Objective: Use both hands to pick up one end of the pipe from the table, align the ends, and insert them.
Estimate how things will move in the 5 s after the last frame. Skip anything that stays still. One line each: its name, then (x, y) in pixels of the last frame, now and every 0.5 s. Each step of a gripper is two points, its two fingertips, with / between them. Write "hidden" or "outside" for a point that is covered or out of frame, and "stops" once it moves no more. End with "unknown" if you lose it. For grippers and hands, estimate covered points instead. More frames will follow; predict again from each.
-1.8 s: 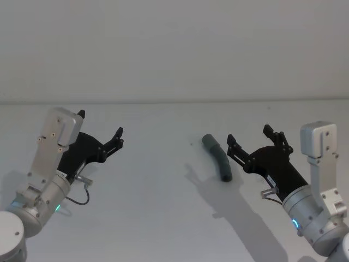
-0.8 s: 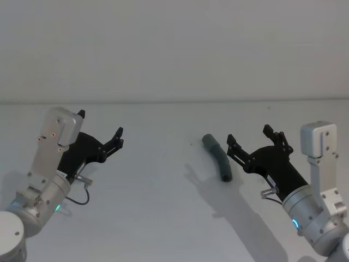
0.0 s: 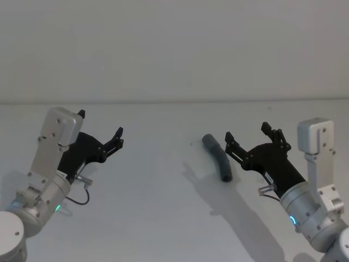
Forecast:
robot's left gripper: (85, 112)/(120, 130) (86, 109)/(121, 126) (84, 117)/(117, 131) (57, 130)/(92, 141) (25, 143)/(64, 152) (21, 145)/(60, 152) (31, 148)/(68, 154) (45, 147)/(80, 154) (46, 148)/(80, 154) (50, 150)/(83, 155) (52, 152)/(85, 157)
robot's right gripper: (228, 135)/(263, 124) (224, 131)/(260, 121) stops

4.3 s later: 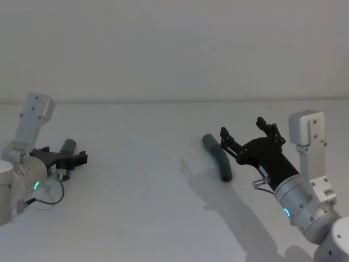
robot's left gripper: (49, 149)/(82, 154) (51, 151)/(84, 157) (53, 152)/(85, 157) (55, 153)/(84, 158) (56, 153)/(83, 158) (57, 154)/(81, 158) (59, 154)/(80, 158) (60, 155)/(78, 158) (62, 155)/(76, 157) stops
robot's right gripper: (223, 130)/(258, 119) (223, 130)/(258, 119) (223, 130)/(258, 119) (223, 130)/(258, 119) (224, 132)/(258, 120) (226, 142)/(259, 132) (224, 148)/(256, 139) (224, 142)/(255, 134) (216, 139)/(245, 133) (205, 144)/(234, 136) (202, 148)/(230, 137)

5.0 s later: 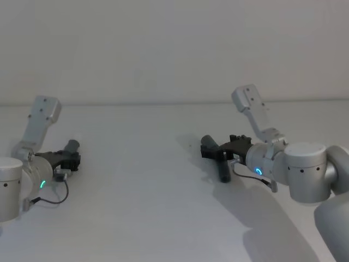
gray pipe with white connector: (67, 158) (67, 158) (67, 158) (67, 158) (67, 158) (67, 158) (67, 158) (67, 158) (81, 144) (95, 129) (109, 117)
gray corrugated pipe: (218, 158) (218, 158) (218, 158) (218, 158) (218, 158) (219, 158) (219, 158) (219, 158) (211, 147) (202, 136) (196, 127)
robot's left gripper: (63, 155)/(75, 157) (63, 155)/(75, 157) (63, 155)/(75, 157) (63, 155)/(75, 157) (63, 155)/(75, 157) (63, 155)/(75, 157) (63, 155)/(75, 157) (63, 155)/(75, 157) (73, 146)/(83, 148) (91, 123)/(102, 127) (112, 108)/(121, 114)
robot's right gripper: (202, 148)/(230, 137) (201, 153)/(228, 141) (201, 156)/(228, 144) (201, 157)/(228, 145) (206, 155)/(222, 148) (211, 153)/(218, 150) (211, 153)/(218, 150) (211, 153)/(218, 150) (207, 145)/(213, 141) (192, 130)/(198, 124) (183, 126)/(189, 119)

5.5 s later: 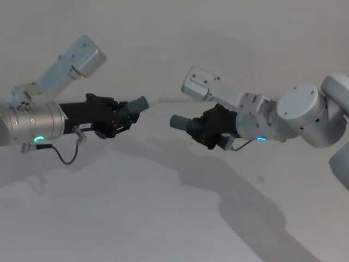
gray pipe with white connector: (124, 115) (122, 124) (115, 128) (113, 126) stops
gray corrugated pipe: (201, 129) (217, 124) (225, 120) (223, 121) (211, 122) (198, 123) (190, 124) (185, 126) (183, 127) (180, 126) (180, 125)
robot's left gripper: (129, 107)/(136, 116) (127, 119)/(131, 131) (119, 121)/(121, 134) (118, 119)/(120, 132) stops
robot's right gripper: (191, 132)/(194, 123) (205, 126)/(208, 117) (214, 122)/(216, 113) (213, 124)/(214, 114) (197, 125)/(198, 115) (184, 127)/(185, 117) (177, 128)/(178, 118) (172, 131)/(173, 120) (169, 132)/(170, 122) (167, 130)/(167, 120) (167, 129)/(167, 118)

